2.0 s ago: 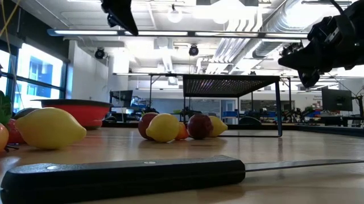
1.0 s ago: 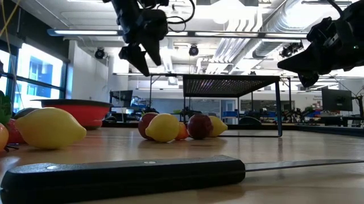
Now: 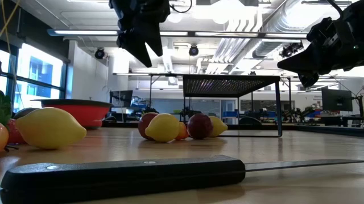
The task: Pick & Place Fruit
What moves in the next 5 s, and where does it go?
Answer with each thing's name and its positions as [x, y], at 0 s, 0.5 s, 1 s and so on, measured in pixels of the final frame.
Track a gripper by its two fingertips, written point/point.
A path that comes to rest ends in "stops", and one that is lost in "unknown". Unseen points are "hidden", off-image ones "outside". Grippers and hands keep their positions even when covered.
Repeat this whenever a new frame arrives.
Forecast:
yellow lemon: [163, 127] [163, 127] [163, 127] [163, 127] [163, 127] [163, 127] [162, 128] [166, 128] [174, 128] [180, 128] [185, 127]
robot's left gripper: [151, 68]/[162, 58] [150, 68]/[162, 57] [151, 68]/[161, 57] [152, 75]/[166, 65] [148, 103]/[163, 97] [149, 114]/[164, 108] [148, 125]/[163, 121] [142, 130]/[156, 127] [142, 130]/[156, 127] [139, 130]/[151, 128] [141, 130]/[152, 128]

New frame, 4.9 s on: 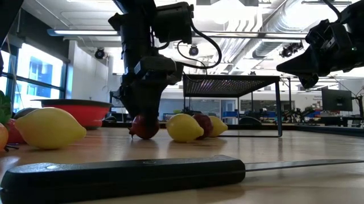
dark red pomegranate: [145, 126] [145, 126] [144, 126] [142, 120] [137, 87] [125, 62] [106, 69] [89, 89] [85, 101] [88, 102] hidden
robot's left gripper: [141, 130]/[152, 128] [142, 130]/[152, 128] [143, 129]/[150, 128] [142, 128]/[149, 127] [136, 88]/[142, 87] [120, 56]/[129, 57] [102, 69]/[112, 72] [85, 88]/[96, 93] [78, 101]/[90, 105] [81, 100]/[96, 105] [83, 98]/[98, 104]

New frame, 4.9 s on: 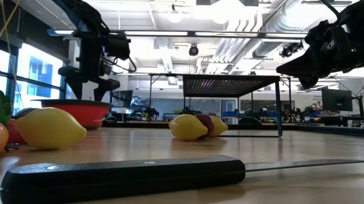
robot's left gripper: [81, 99]/[97, 105] [97, 91]/[105, 94] [107, 76]/[112, 76] [122, 64]/[126, 62] [147, 30]/[148, 24] [148, 28]/[147, 23] [148, 29]/[148, 24] [149, 33]/[149, 23] [149, 33]/[146, 18] [161, 24]/[161, 6] [178, 61]/[180, 51]

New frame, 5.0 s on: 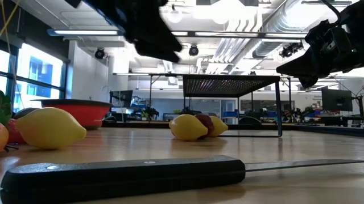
robot's left gripper: [181, 62]/[184, 52] [187, 92]/[191, 88] [187, 104]/[191, 102] [187, 107]/[192, 107] [187, 107]/[192, 107] [187, 107]/[192, 106] [187, 107]/[192, 106] [186, 108]/[192, 106] [184, 123]/[191, 125] [185, 133]/[192, 136] [185, 133]/[192, 136]

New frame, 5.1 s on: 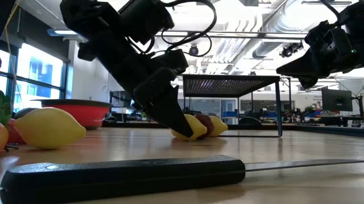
yellow lemon: [188, 127] [193, 123] [220, 93] [237, 69] [254, 39] [257, 32] [222, 37] [169, 51] [121, 66] [93, 84] [90, 91]
robot's left gripper: [185, 133]/[192, 136] [192, 131]/[197, 130] [218, 105]/[225, 97] [235, 81]/[244, 69] [252, 53]/[263, 36] [253, 47]/[265, 30] [220, 48]/[228, 36] [167, 57]/[175, 53] [111, 67]/[120, 69] [84, 86]/[93, 91] [85, 92]/[94, 96]

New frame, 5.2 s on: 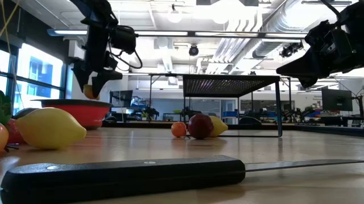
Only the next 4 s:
robot's left gripper: [85, 92]/[95, 96] [85, 92]/[95, 96] [91, 93]/[101, 97] [90, 93]/[102, 97] [89, 93]/[104, 98] [120, 85]/[126, 86] [156, 69]/[156, 69] [172, 73]/[172, 73] [171, 73]/[171, 73]

